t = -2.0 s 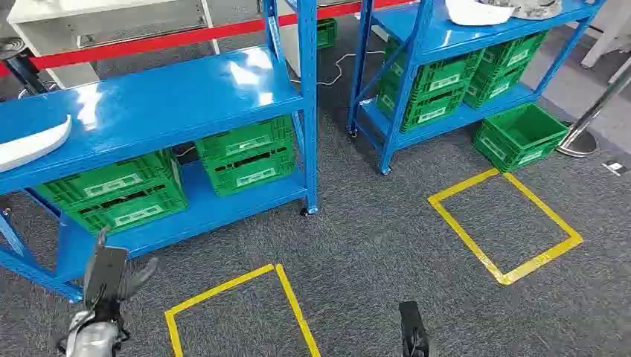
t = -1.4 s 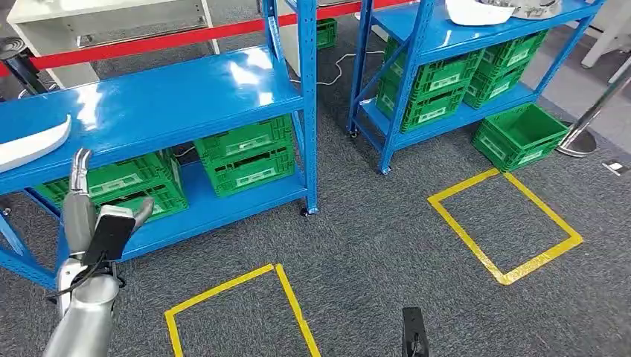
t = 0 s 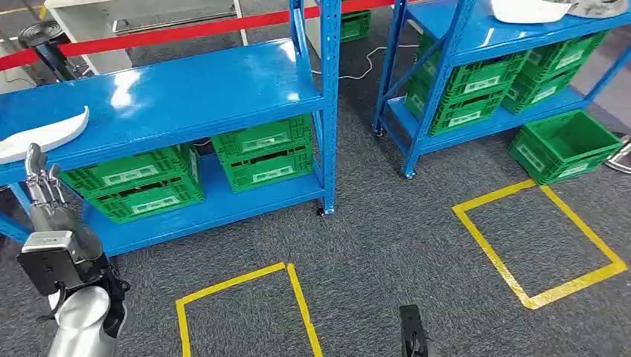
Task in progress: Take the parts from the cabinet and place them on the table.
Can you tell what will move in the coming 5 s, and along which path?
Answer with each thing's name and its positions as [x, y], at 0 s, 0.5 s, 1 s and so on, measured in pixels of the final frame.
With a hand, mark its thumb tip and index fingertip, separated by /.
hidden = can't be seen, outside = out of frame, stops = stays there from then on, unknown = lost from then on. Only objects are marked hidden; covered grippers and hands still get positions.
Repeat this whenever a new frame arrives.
white curved plastic shell: [35, 139] [91, 119] [120, 119] [119, 134] [126, 145] [119, 153] [124, 153] [127, 159] [131, 166] [136, 187] [146, 199]

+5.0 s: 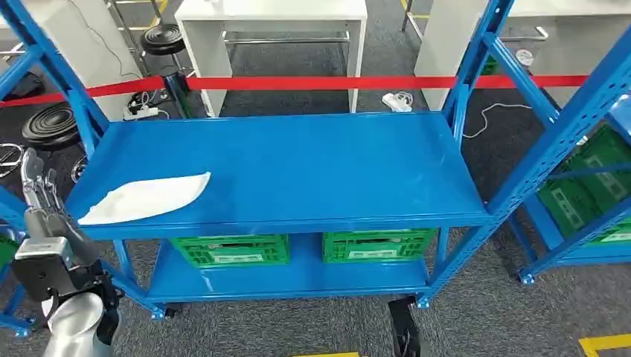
white curved plastic shell: [146, 199] [130, 217] [81, 244] [55, 266] stops
left robot hand: [52, 172]/[31, 151] [56, 178]/[38, 158] [140, 195]/[120, 151] [175, 193]/[163, 144] [187, 193]/[162, 148] [179, 200]/[136, 155] [146, 214]/[118, 178] [169, 255]/[152, 220] [165, 277]/[148, 243] [142, 292]/[128, 263] [120, 295]/[118, 285]

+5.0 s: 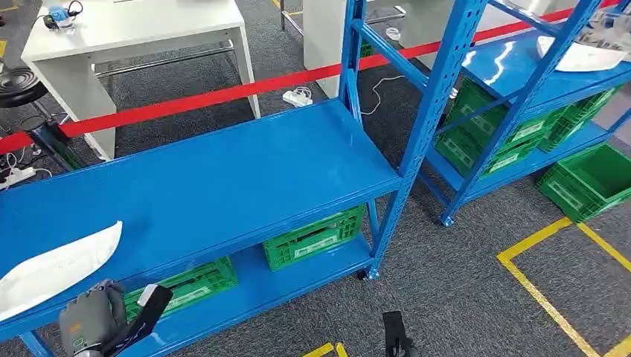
left robot hand: [120, 295]/[118, 285] [101, 299]/[99, 289] [91, 300]/[90, 290] [97, 289]/[98, 278] [99, 279]/[103, 269] [104, 276]/[109, 266] [88, 263]/[96, 254] [59, 286]/[24, 263] [113, 279]/[27, 244] [113, 284]/[33, 243] [113, 286]/[36, 243]

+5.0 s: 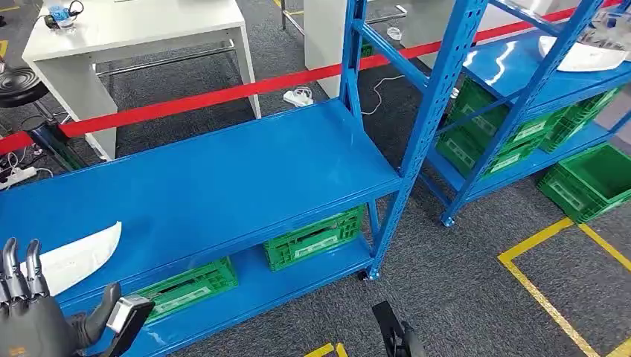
white curved plastic shell: [55, 269] [55, 269] [55, 269] [55, 269] [55, 269] [55, 269] [55, 269] [55, 269] [55, 269] [52, 269] [41, 254]
left robot hand: [113, 286]/[36, 243] [113, 286]/[36, 243] [113, 286]/[36, 243] [113, 286]/[36, 243] [140, 255]/[82, 211] [184, 234]/[133, 184] [160, 241]/[124, 189] [133, 256]/[103, 204] [109, 274]/[80, 224] [88, 280]/[76, 254] [69, 271]/[61, 259]
right robot hand: [388, 346]/[404, 323] [388, 346]/[404, 323] [388, 346]/[404, 323] [388, 346]/[404, 323] [393, 356]/[418, 348] [384, 343]/[410, 345] outside outside [396, 356]/[420, 349] stops

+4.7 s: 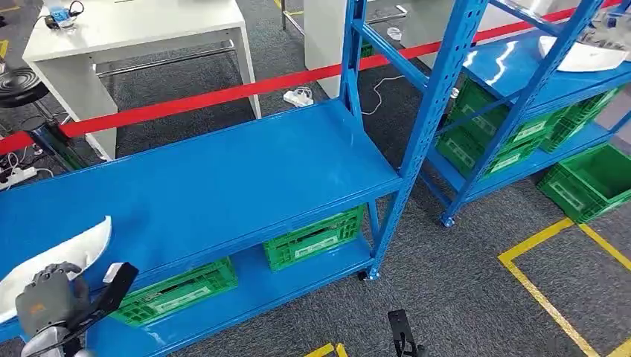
white curved plastic shell: [50, 268] [34, 245] [18, 221] [21, 227] [33, 249] [35, 253] [40, 262] [44, 276] [41, 284] [45, 289] [33, 299]
left robot hand: [79, 280]/[78, 268] [62, 265]/[50, 253] [45, 250]/[23, 237] [25, 273]/[8, 251] [7, 314]/[2, 280] [3, 322]/[1, 287] [15, 323]/[9, 291] [32, 325]/[20, 296] [34, 332]/[20, 303] [43, 335]/[27, 308] [37, 338]/[20, 313]
right robot hand: [396, 356]/[421, 348] [396, 356]/[421, 348] [396, 356]/[422, 347] [395, 356]/[420, 345] [392, 354]/[419, 340] [387, 351]/[424, 327] [392, 350]/[429, 326] [396, 345]/[436, 323] [393, 342]/[433, 320] [397, 347]/[434, 324] [393, 349]/[430, 323]

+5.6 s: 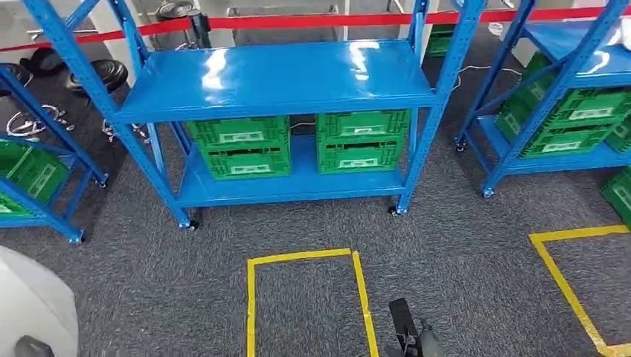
white curved plastic shell: [12, 312] [15, 297] [18, 286] [19, 286] [23, 287] [28, 281] [32, 277] [31, 277] [30, 276] [26, 276] [24, 275]
left robot hand: [24, 342]/[6, 320] [23, 330]/[8, 306] [23, 319]/[10, 294] [26, 318]/[12, 294] [31, 319]/[17, 294] [37, 314]/[22, 290] [40, 310]/[26, 285] [40, 309]/[25, 284] [38, 308]/[24, 284] [32, 307]/[19, 283] [28, 307]/[15, 282]
right robot hand: [387, 349]/[424, 322] [387, 350]/[422, 322] [386, 351]/[421, 324] [385, 350]/[420, 327] [385, 344]/[417, 317] [385, 348]/[418, 321] [385, 353]/[417, 325] [384, 351]/[415, 324] [382, 350]/[413, 323] stops

